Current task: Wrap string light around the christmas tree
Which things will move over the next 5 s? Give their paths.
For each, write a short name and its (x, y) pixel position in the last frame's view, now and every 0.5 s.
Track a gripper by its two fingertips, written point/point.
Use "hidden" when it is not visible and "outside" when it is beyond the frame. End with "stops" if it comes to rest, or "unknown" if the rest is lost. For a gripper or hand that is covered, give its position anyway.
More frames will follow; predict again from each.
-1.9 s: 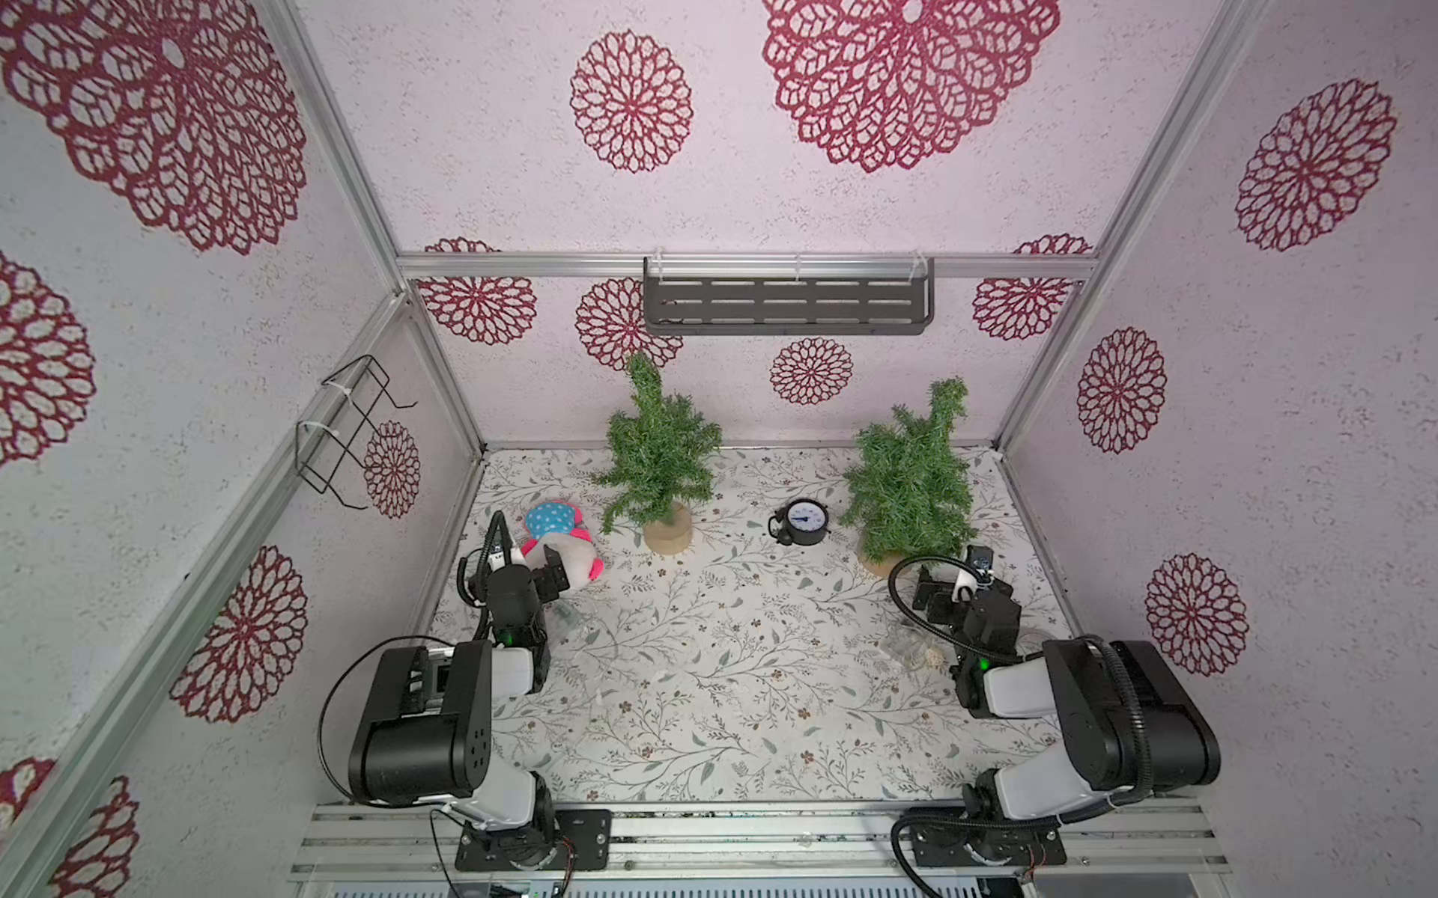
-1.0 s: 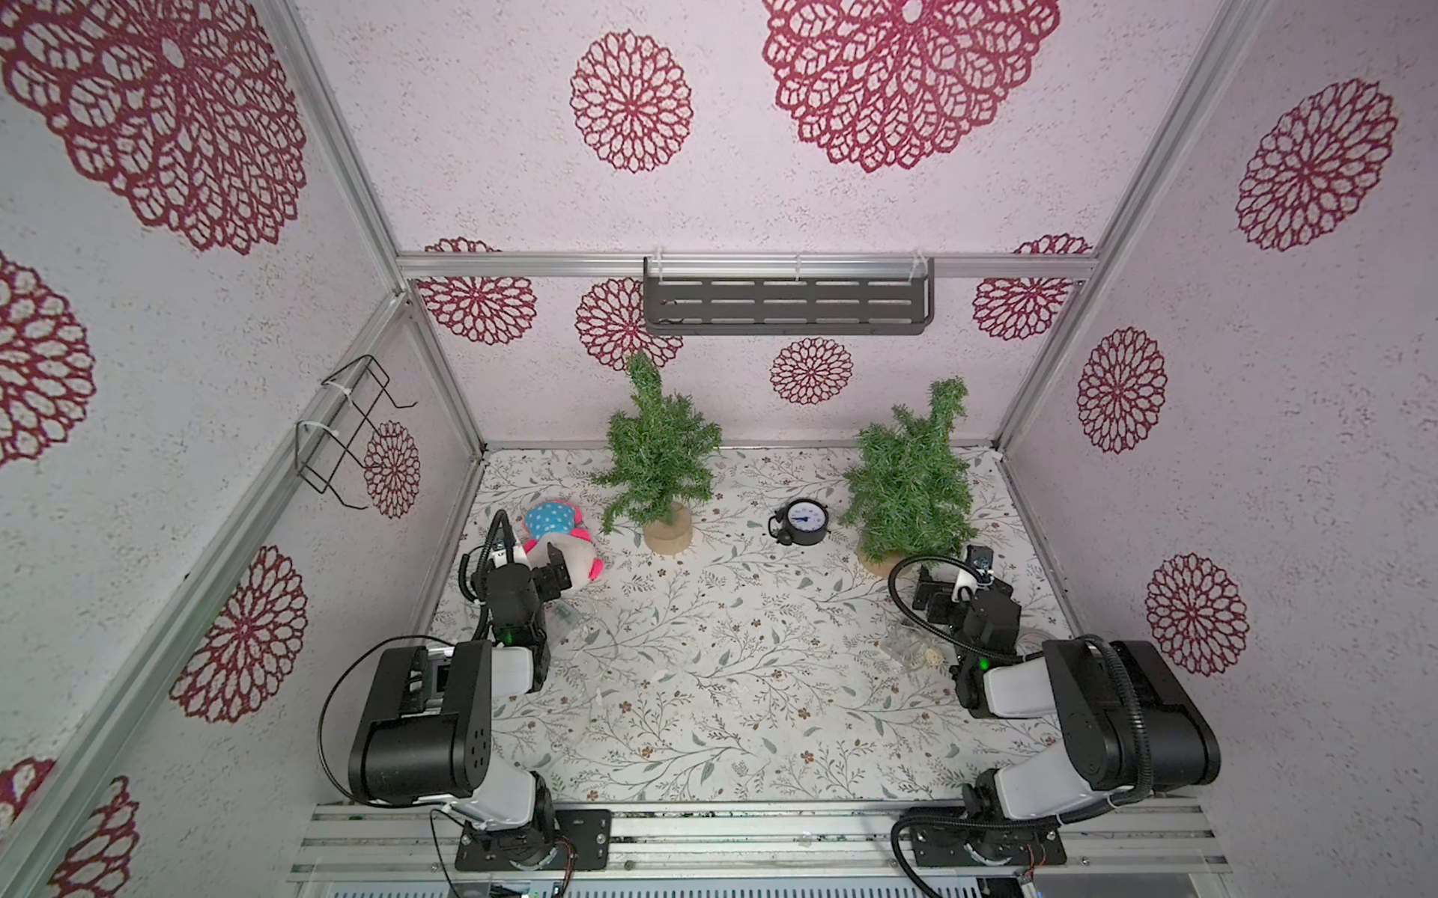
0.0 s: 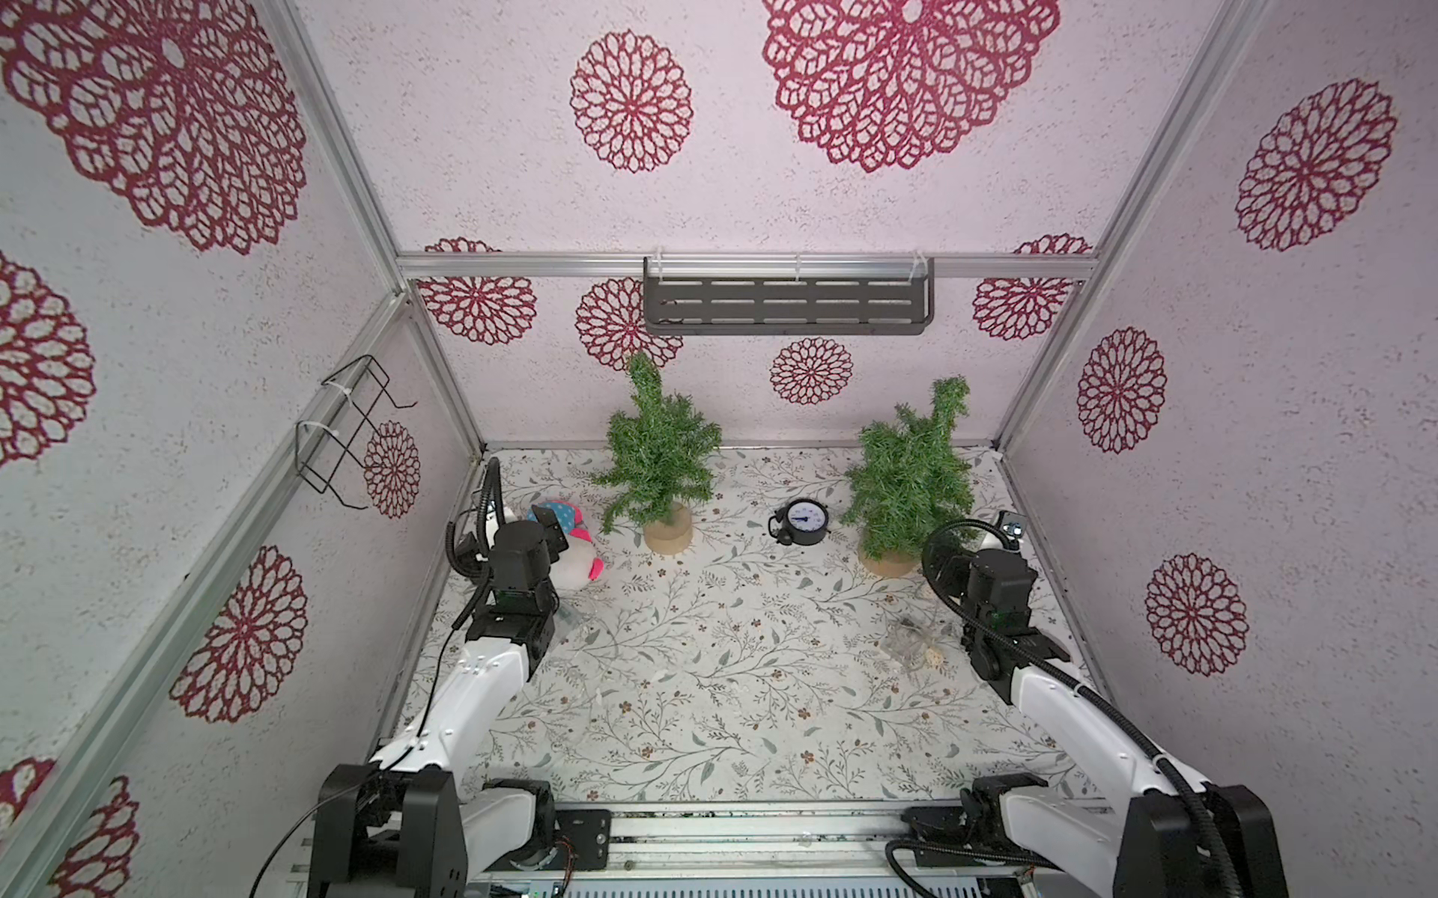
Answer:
small christmas tree: (658, 460) (658, 460) (658, 460) (658, 460) (658, 460) (688, 476) (705, 501) (704, 509) (694, 510) stops
robot's left gripper: (470, 538)/(530, 511) (479, 546)/(532, 515) (542, 450)/(603, 436) (604, 404)/(659, 408) (643, 386)/(668, 392) (687, 404)/(695, 407) (729, 445)/(736, 449) (706, 444)/(747, 463) (673, 445)/(723, 462) (655, 442)/(710, 458) (642, 466)/(696, 482)
robot's right gripper: (944, 540)/(1005, 562) (904, 578)/(944, 597) (842, 602)/(885, 610) (803, 578)/(845, 583) (801, 579)/(842, 584) (798, 567)/(840, 571) (802, 565)/(844, 568) (799, 564)/(841, 567) (792, 562)/(831, 566) stops

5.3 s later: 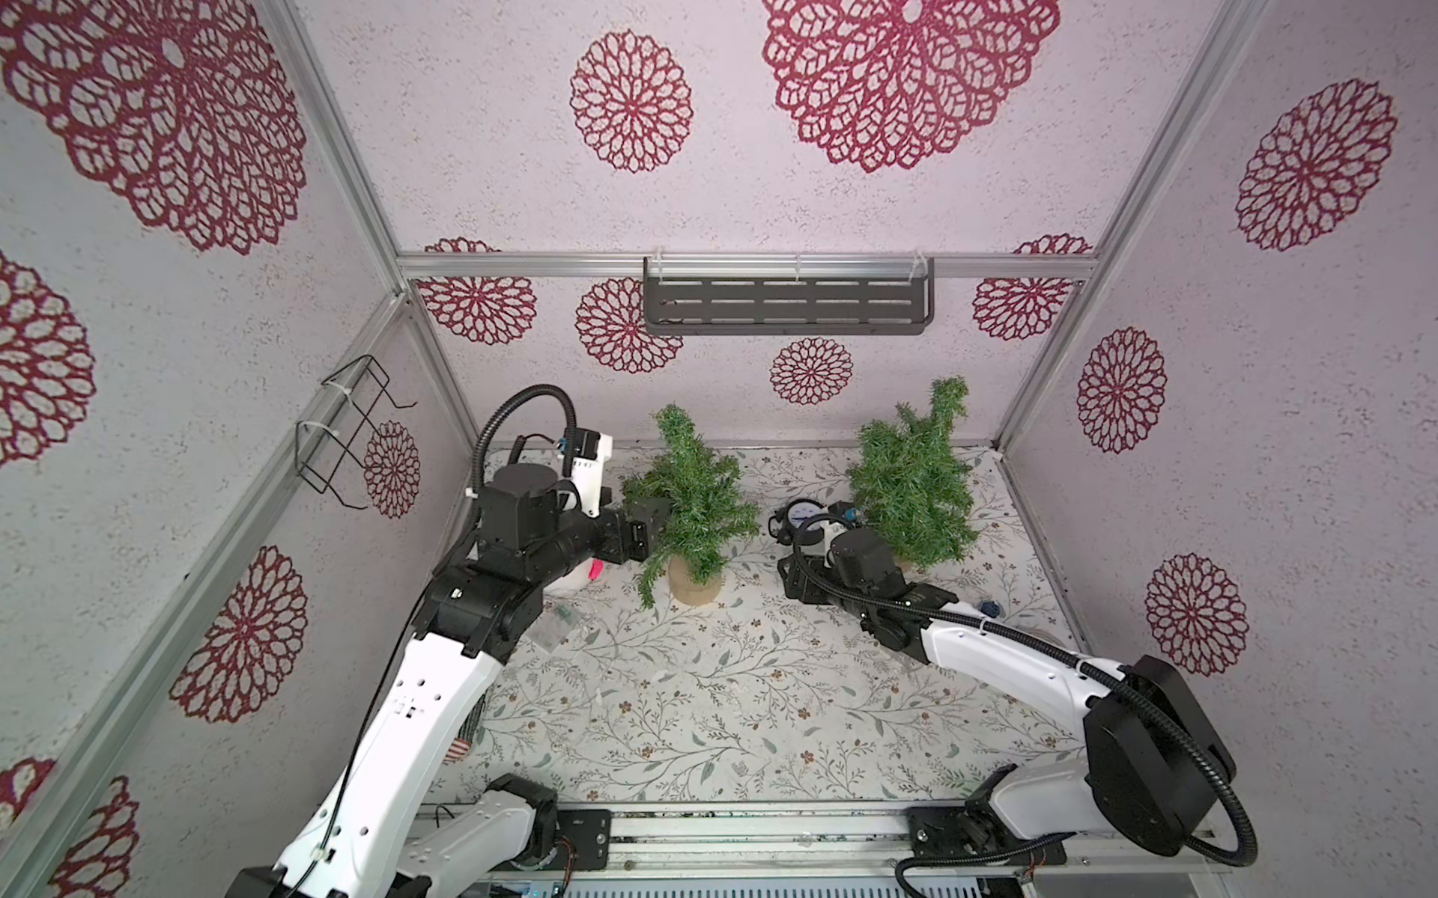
string light with clear battery box: (555, 624) (555, 624) hidden (555, 624) (557, 626) (559, 629) (567, 630) (580, 630) (588, 631) (592, 622) (636, 638)
robot's left gripper: (609, 495)/(664, 505) (525, 600)/(576, 575) (515, 662)/(560, 622) (526, 630)/(564, 595) (593, 654)/(634, 625) (549, 644)/(589, 614) (551, 625)/(595, 605) (561, 625)/(607, 612) (579, 627)/(609, 621) (592, 616)/(619, 602) (652, 646)/(677, 627)
robot's right gripper: (779, 566)/(817, 568) (775, 569)/(813, 571) (778, 594)/(816, 595) (783, 601)/(821, 601) (779, 600)/(816, 600) (747, 617)/(785, 612) (752, 610)/(791, 605) (759, 615)/(799, 608) (759, 614)/(800, 607) (759, 615)/(799, 608) (742, 624)/(774, 618)

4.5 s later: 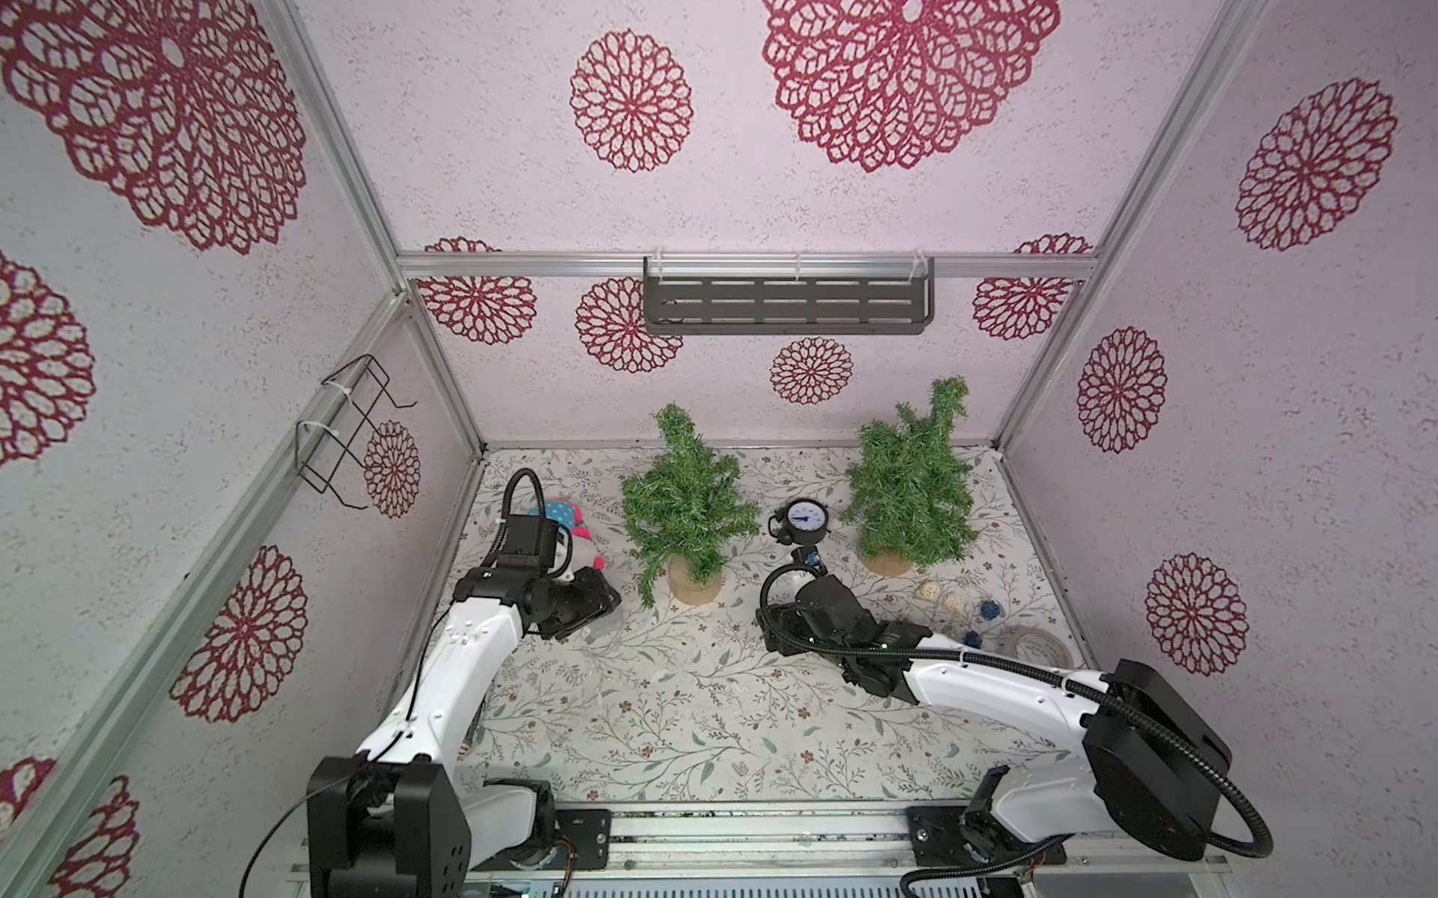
string light with clear battery box: (593, 622) (640, 639) (686, 656) (692, 658) stops
robot's left gripper: (594, 618)/(620, 602) (655, 648)/(680, 629) (688, 662)/(718, 645) (619, 661)/(656, 642) (645, 637)/(677, 620) (664, 617)/(671, 614) (658, 614)/(660, 614) (630, 629)/(652, 622) (627, 651)/(653, 641) (631, 647)/(658, 638) (601, 649)/(628, 634)
robot's right gripper: (758, 615)/(798, 608) (738, 627)/(770, 622) (710, 663)/(738, 660) (724, 657)/(755, 645) (704, 638)/(732, 626) (727, 634)/(732, 631) (784, 627)/(793, 627) (737, 637)/(769, 631) (718, 630)/(732, 629) (758, 687)/(779, 682) (702, 679)/(735, 645)

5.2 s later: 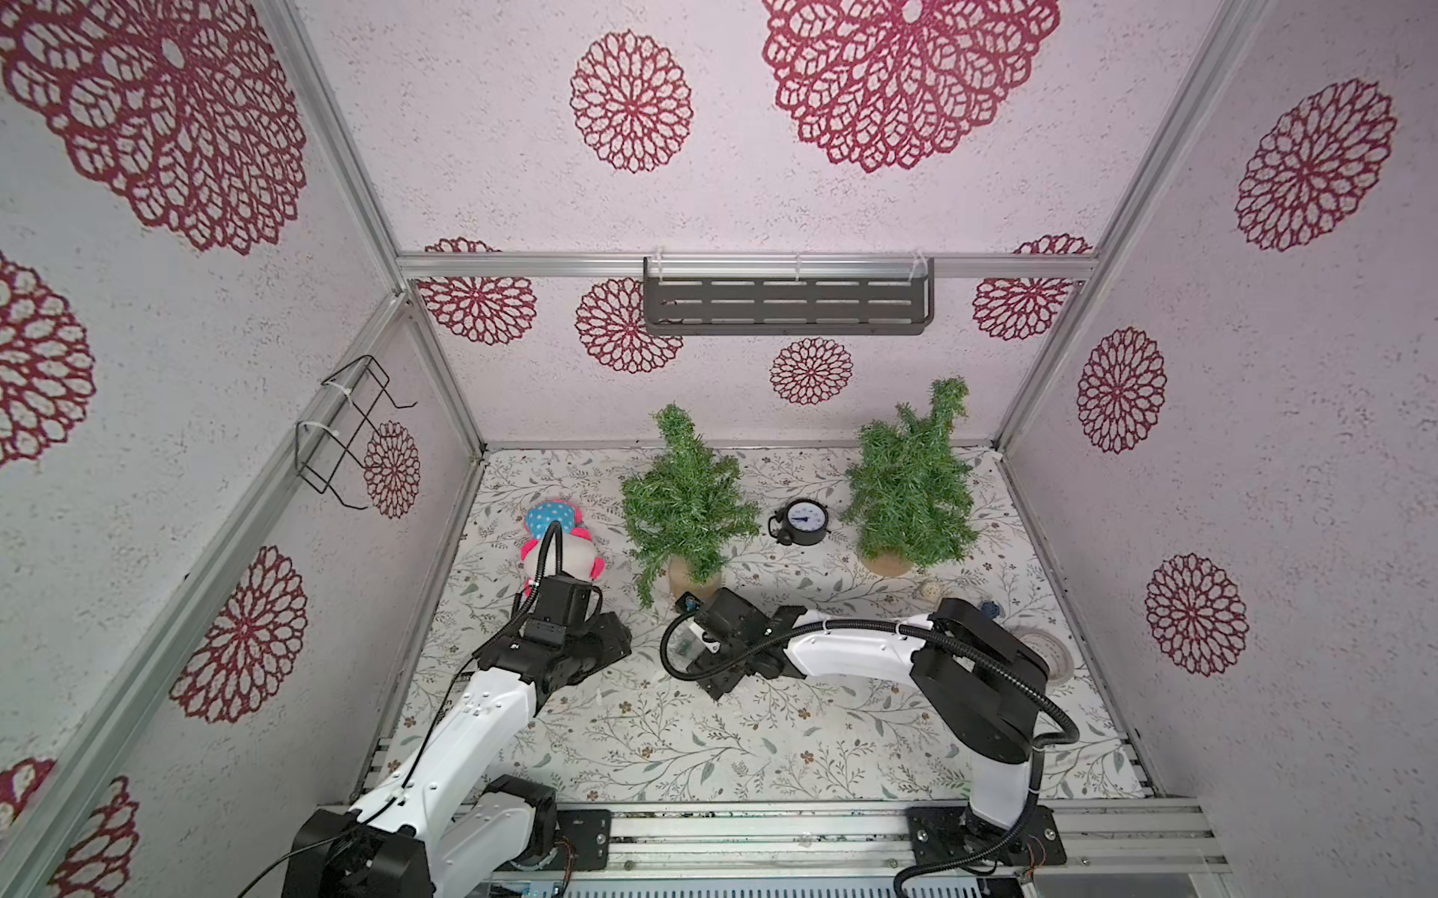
string light with clear battery box: (697, 651) (697, 651) (753, 633) (769, 620) (768, 615) (757, 612) (735, 607) (707, 598) (686, 564) (697, 556) (706, 562)
robot's left gripper: (603, 652)/(630, 637) (593, 643)/(625, 623) (624, 615)/(656, 600) (676, 628)/(712, 629) (725, 612)/(757, 634) (750, 604)/(752, 605) (705, 530)/(707, 532) (690, 527)/(692, 528) (679, 486)/(681, 487) (697, 477)/(699, 478) (700, 450)/(702, 452)
robot's right gripper: (697, 676)/(729, 640) (703, 675)/(723, 652) (756, 644)/(778, 630) (786, 612)/(808, 605) (775, 616)/(796, 610) (767, 620)/(786, 611) (729, 640)/(741, 623) (703, 633)/(719, 614) (700, 646)/(726, 618) (706, 660)/(739, 631) (664, 657)/(699, 631)

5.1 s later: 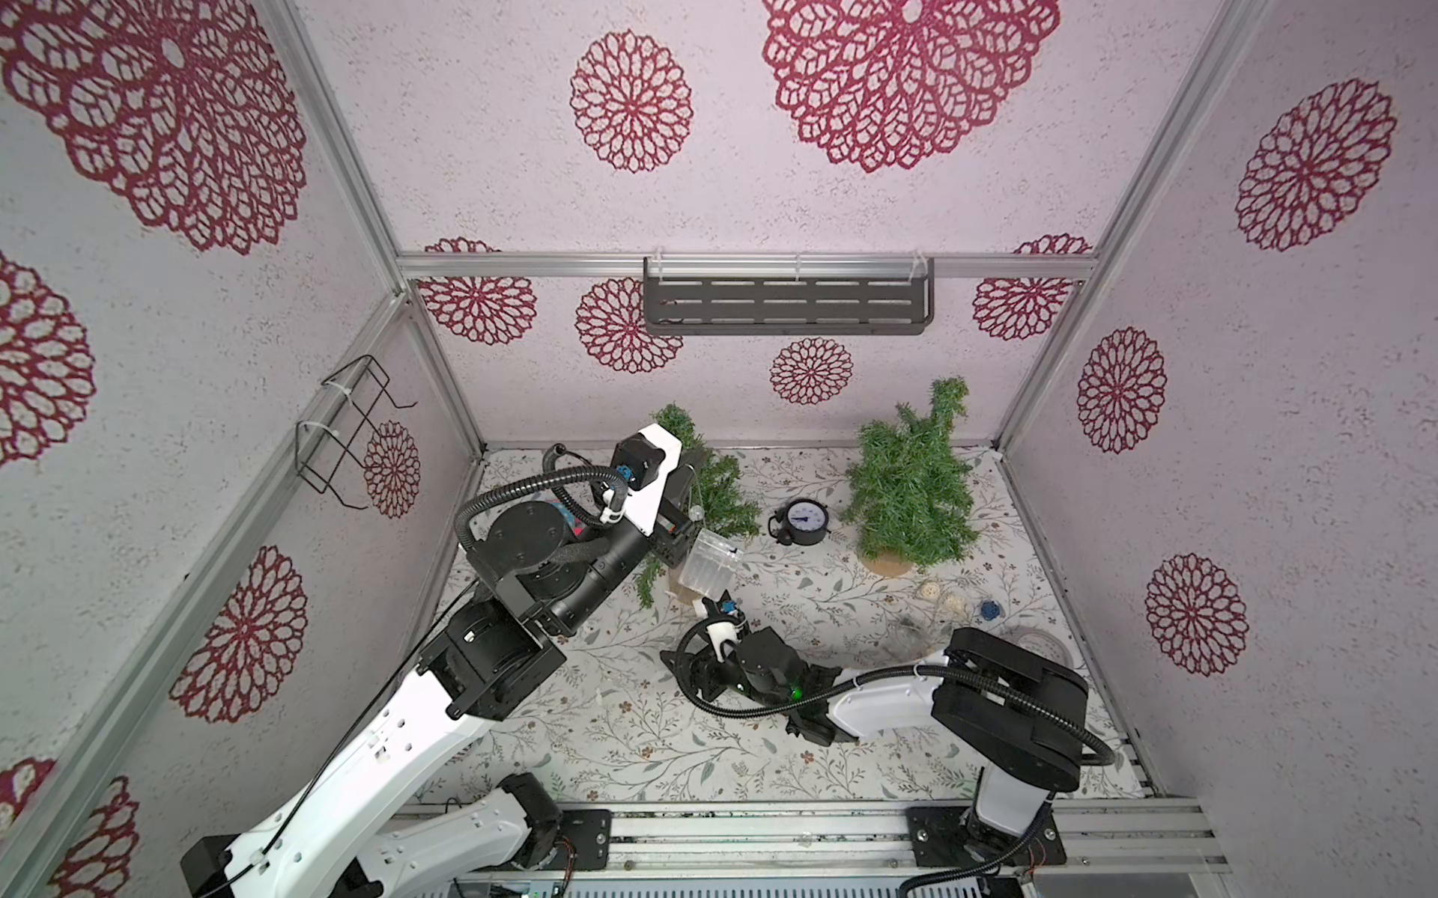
string light with clear battery box: (708, 563) (711, 565) (690, 557) (664, 592) (613, 623) (656, 562) (659, 486) (640, 421) (641, 431) (658, 460) (675, 488)
robot's left gripper: (700, 453)/(702, 454) (705, 475)/(706, 477) (683, 462)/(685, 463) (649, 490)/(651, 491) (583, 525)/(585, 526) (581, 532)/(583, 533) (558, 478)/(560, 478) (512, 422)/(514, 422) (513, 433)/(515, 432) (559, 491)/(560, 491) (595, 521)/(596, 520)
robot's right gripper: (663, 654)/(697, 629) (665, 646)/(697, 628) (670, 625)/(689, 618) (714, 605)/(717, 604) (767, 587)/(770, 586) (789, 500)/(792, 499) (765, 379)/(768, 377) (720, 300)/(723, 299) (735, 339)/(737, 339) (738, 403)/(740, 402) (751, 414)/(752, 413)

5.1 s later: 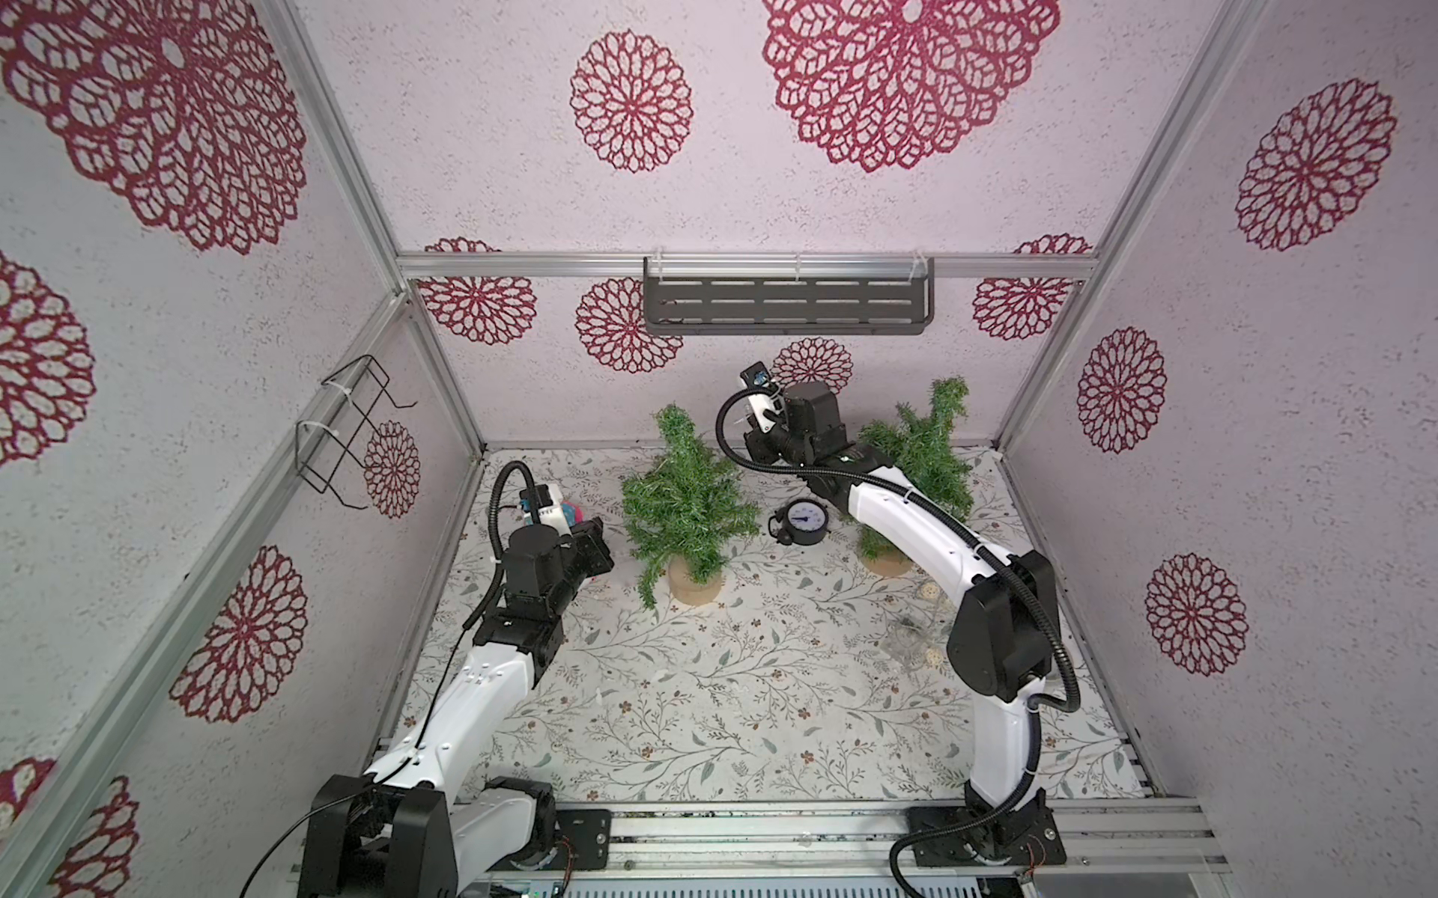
string light with clear battery box: (679, 494) (684, 497) (689, 501) (694, 505) (698, 506) (703, 507) stops
robot's left gripper: (597, 523)/(600, 523) (579, 552)/(609, 542) (560, 542)/(599, 532) (582, 567)/(619, 558) (586, 535)/(623, 528) (592, 559)/(628, 551) (593, 550)/(629, 543) (694, 577)/(734, 595) (747, 569)/(783, 595) (774, 550)/(805, 575) (742, 569)/(779, 597)
robot's right gripper: (751, 416)/(753, 415) (773, 424)/(775, 423) (816, 435)/(818, 435) (845, 442)/(847, 442) (826, 464)/(828, 464) (839, 454)/(841, 453) (821, 508)/(823, 507) (786, 523)/(787, 523) (758, 532)/(759, 532) (771, 513)/(772, 513) (770, 511)/(771, 511)

